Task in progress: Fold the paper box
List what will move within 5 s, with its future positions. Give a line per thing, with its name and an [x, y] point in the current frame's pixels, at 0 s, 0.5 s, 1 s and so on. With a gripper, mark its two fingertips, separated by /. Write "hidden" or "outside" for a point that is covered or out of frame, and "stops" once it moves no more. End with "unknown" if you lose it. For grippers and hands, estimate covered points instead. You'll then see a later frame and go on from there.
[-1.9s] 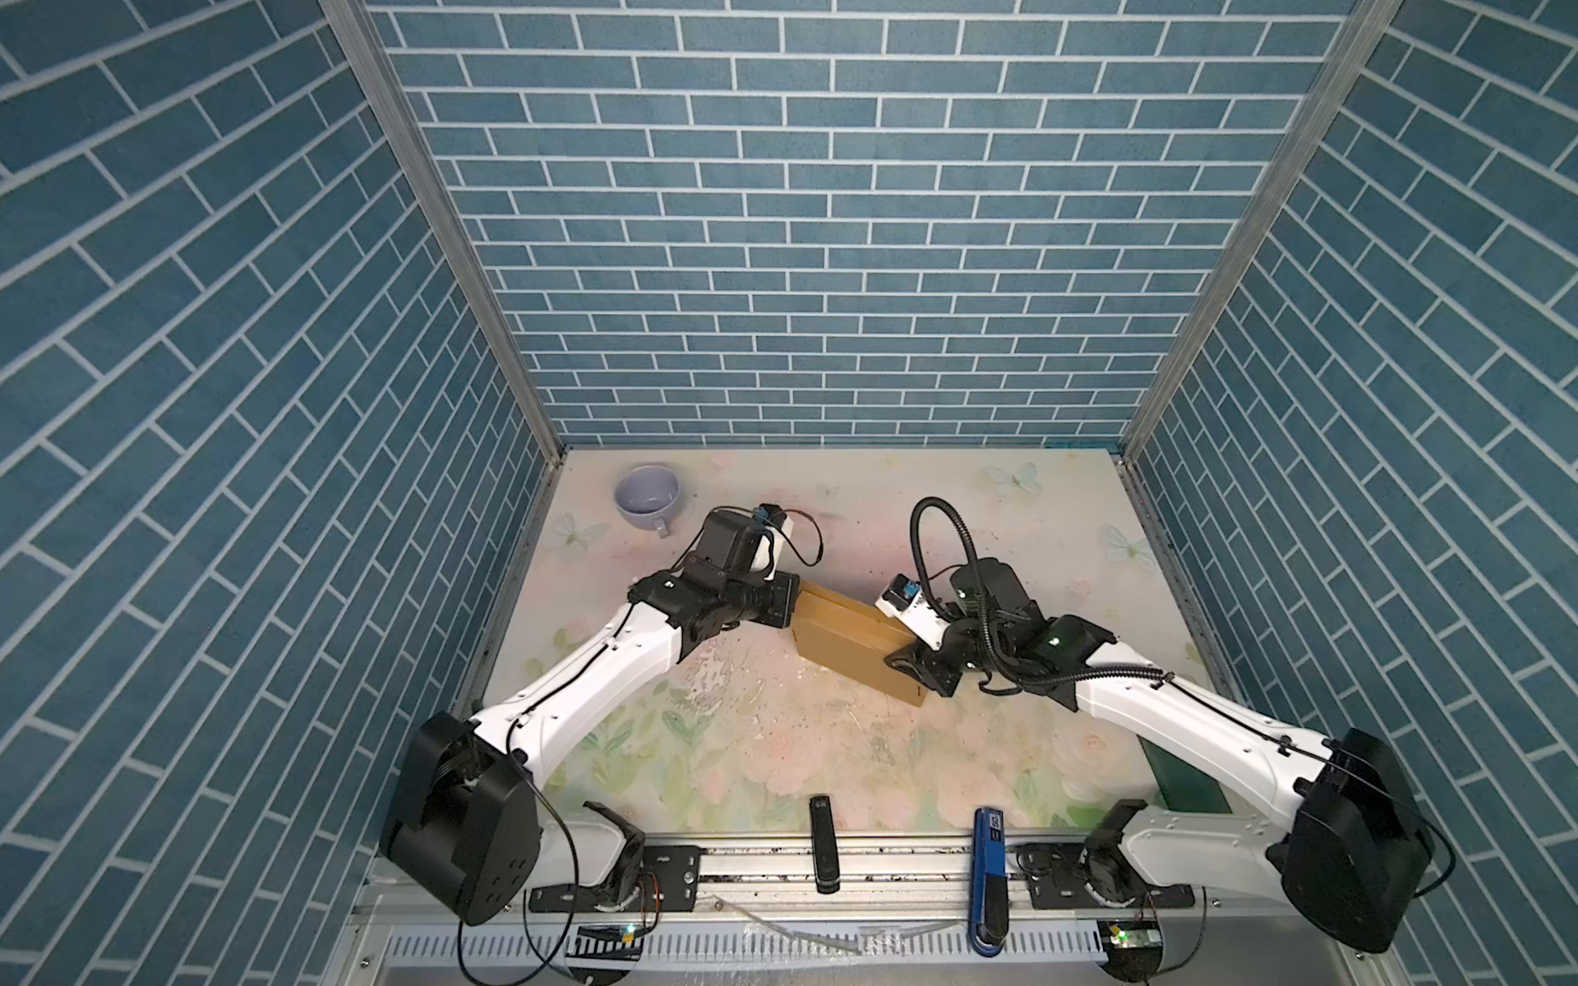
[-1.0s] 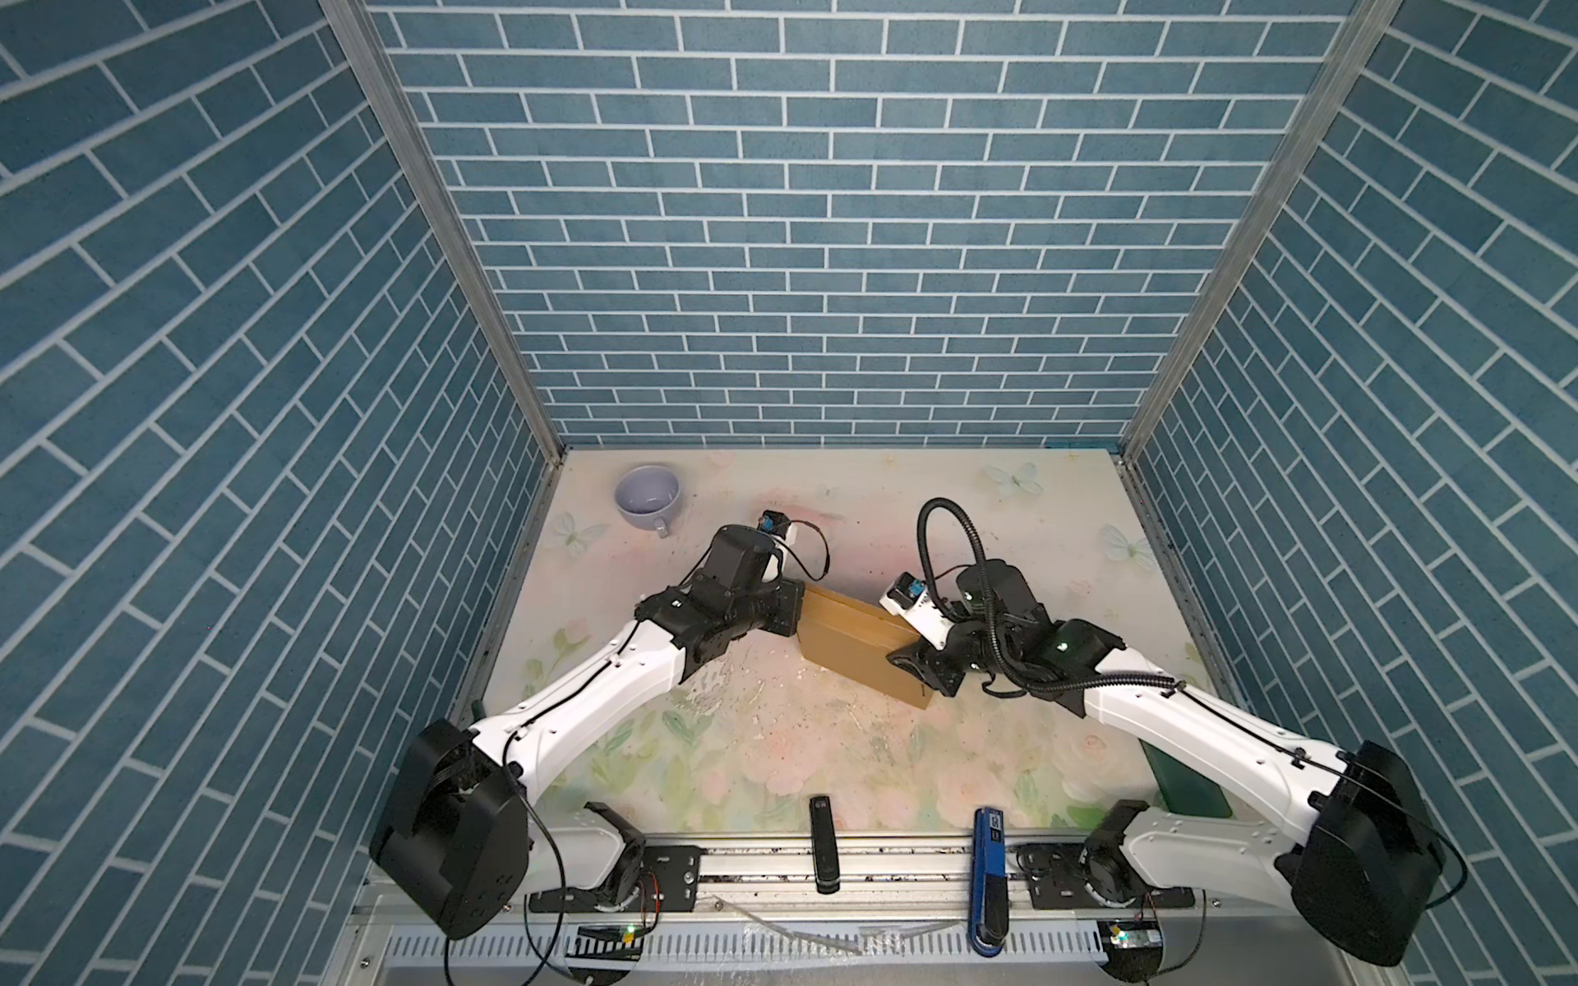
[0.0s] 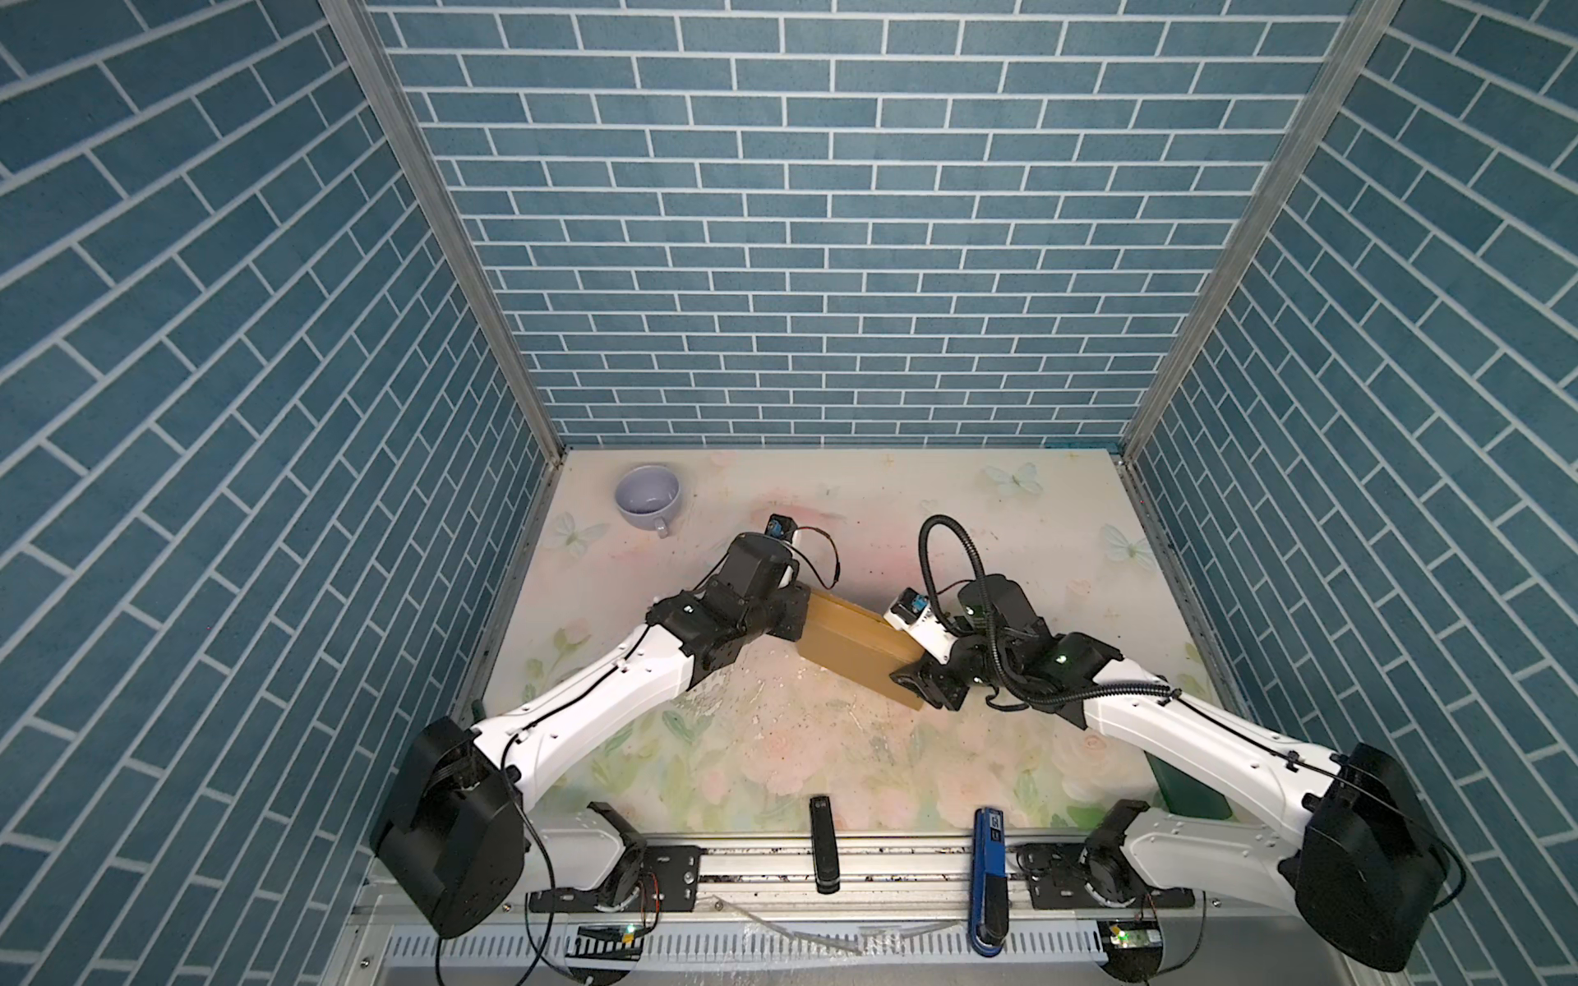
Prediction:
robot's right gripper: [893, 678]/[909, 649] [908, 675]/[925, 644] [929, 672]/[947, 643] [960, 652]/[981, 628] [964, 645]/[985, 624] [951, 642]/[968, 623] [948, 641]/[963, 626] [953, 634]/[966, 628] [955, 636]/[964, 633] [949, 633]/[961, 629] [942, 628]/[947, 627]

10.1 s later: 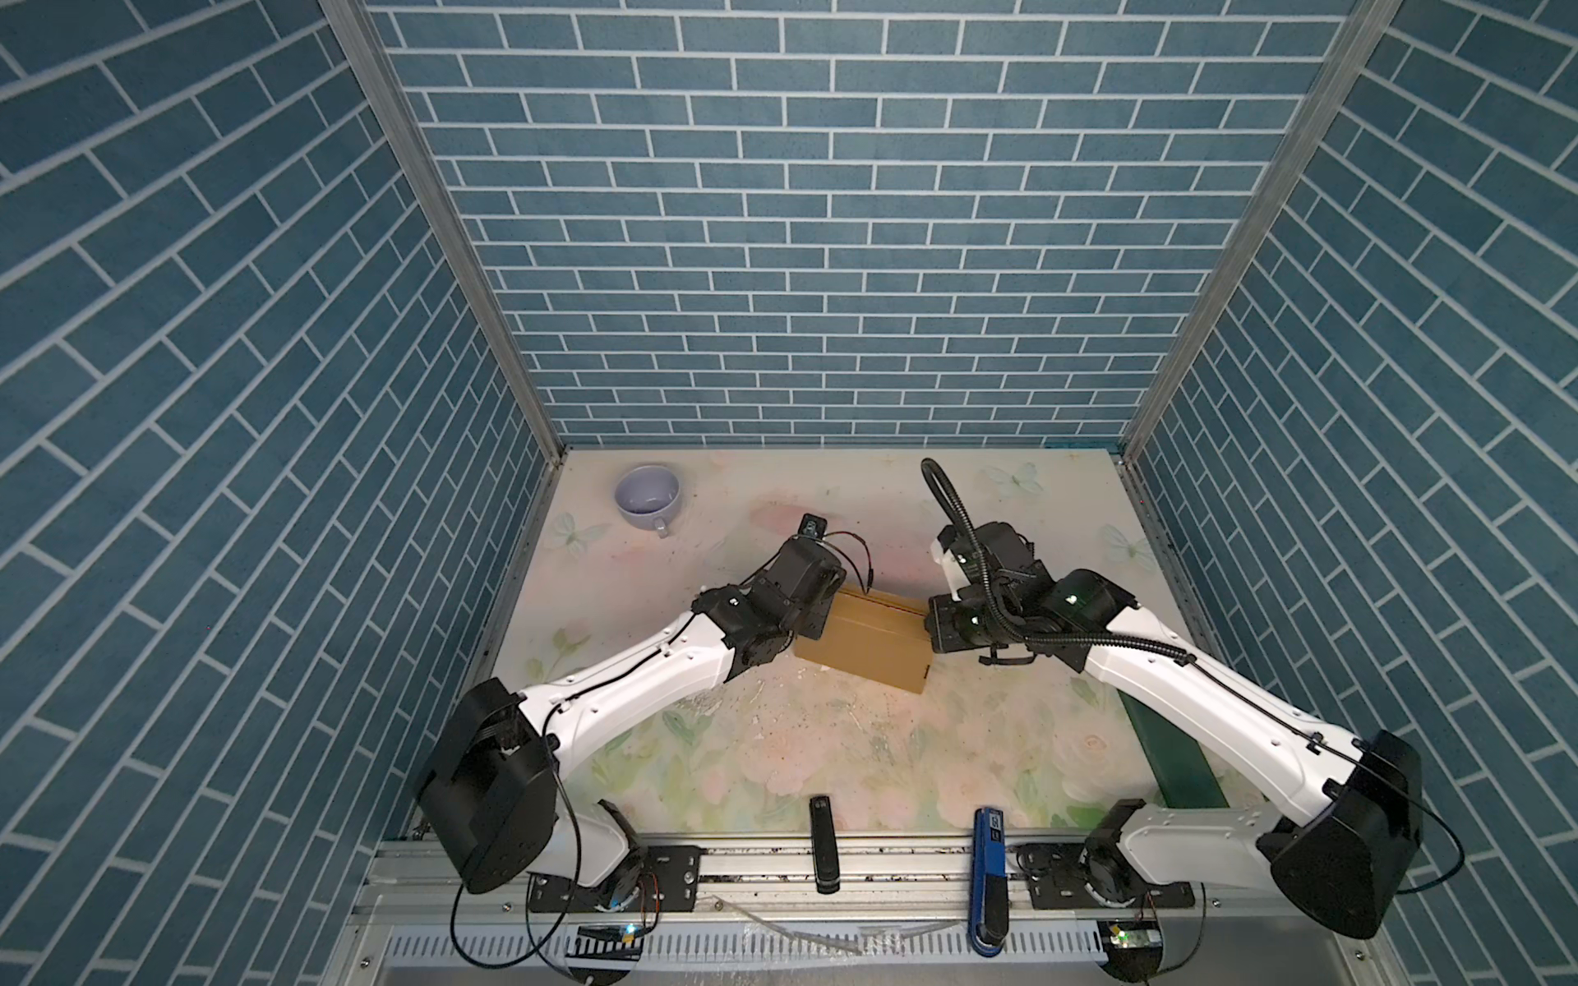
robot's right gripper: [926, 625]/[930, 624] [928, 621]/[934, 620] [923, 618]/[950, 595] [906, 634]/[927, 598] [895, 632]/[915, 595] [892, 640]/[914, 600] [894, 634]/[912, 605] [890, 635]/[911, 605] [903, 631]/[935, 602] [923, 646]/[957, 635] [922, 632]/[952, 632]

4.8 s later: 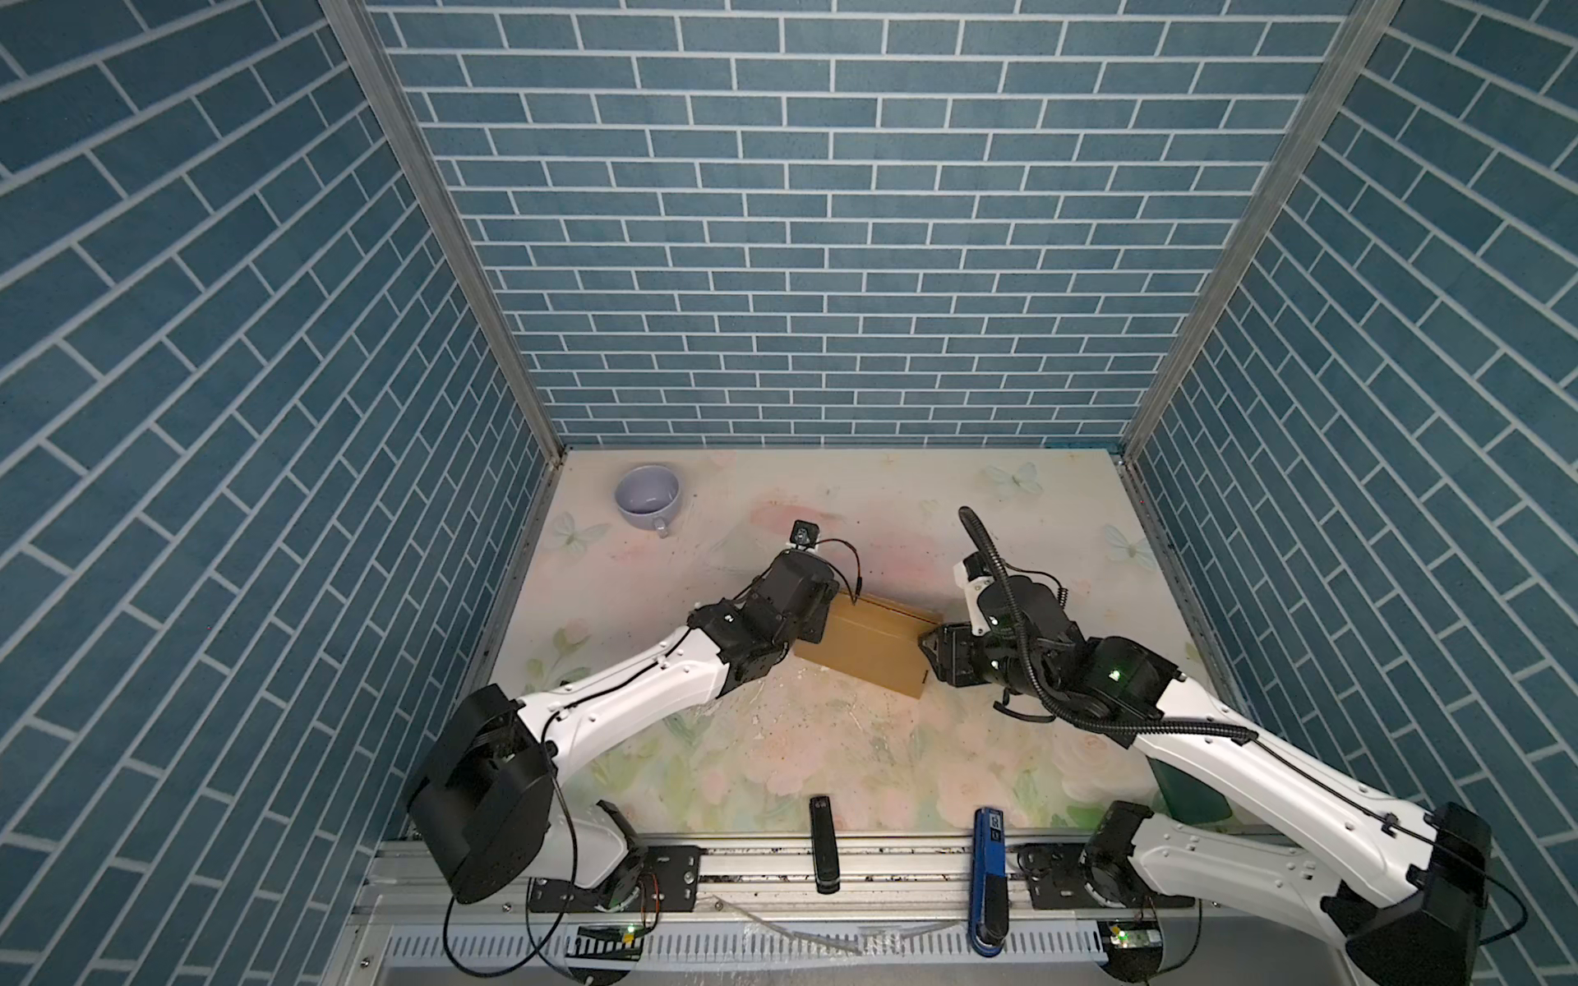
robot's right gripper: [921, 639]/[952, 637] [917, 630]/[944, 630] [908, 630]/[934, 630] [899, 622]/[922, 623] [912, 641]/[938, 638] [934, 640]/[968, 614] [908, 641]/[934, 595] [899, 640]/[920, 591] [890, 644]/[911, 596] [891, 646]/[909, 606] [891, 647]/[907, 613]

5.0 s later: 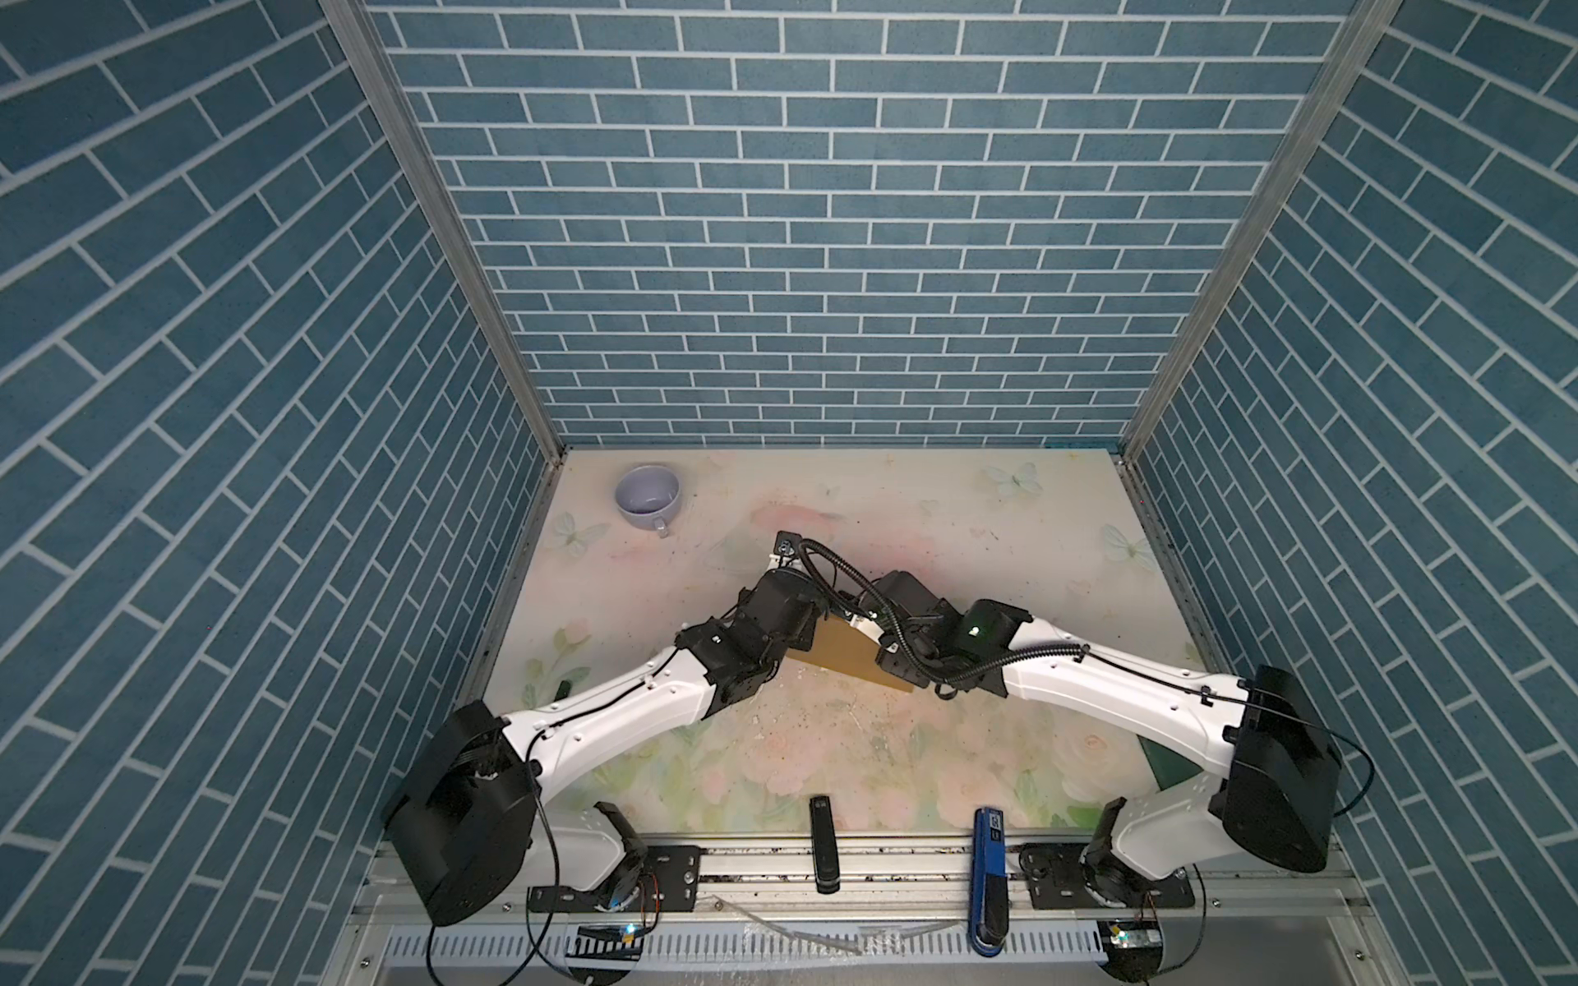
robot's left gripper: [791, 595]/[793, 595] [790, 596]/[791, 596] [791, 596]/[792, 596] [791, 596]/[792, 596] [782, 599]/[789, 600] [763, 603]/[790, 610] [748, 618]/[785, 632] [716, 616]/[764, 620] [736, 602]/[783, 602] [746, 584]/[787, 578] [758, 585]/[792, 578]
robot's right gripper: [891, 647]/[906, 613] [889, 646]/[906, 610] [883, 644]/[901, 608] [877, 643]/[892, 610] [877, 639]/[888, 614] [873, 636]/[884, 611] stops

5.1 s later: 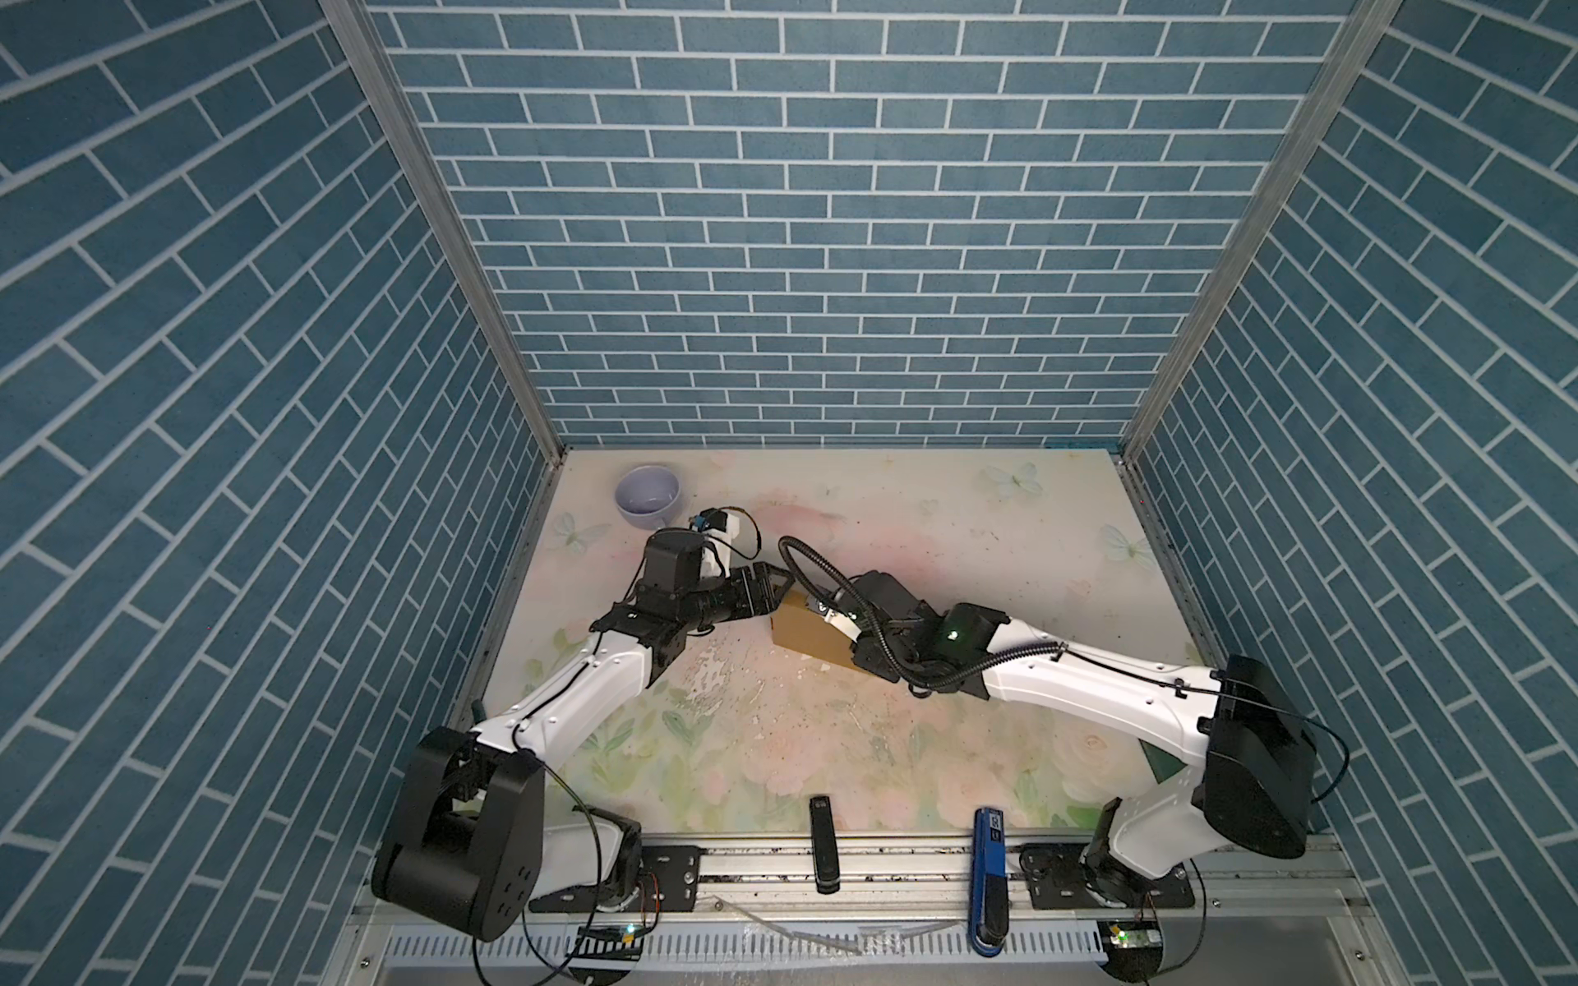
robot's right gripper: [862, 634]/[873, 611] [862, 634]/[873, 612] [861, 636]/[874, 611] [860, 648]/[882, 606] [867, 613]/[901, 575] [894, 584]/[931, 579] [910, 611]/[941, 622] [910, 616]/[935, 633] [900, 614]/[920, 629] [901, 625]/[916, 637] [907, 629]/[918, 638]

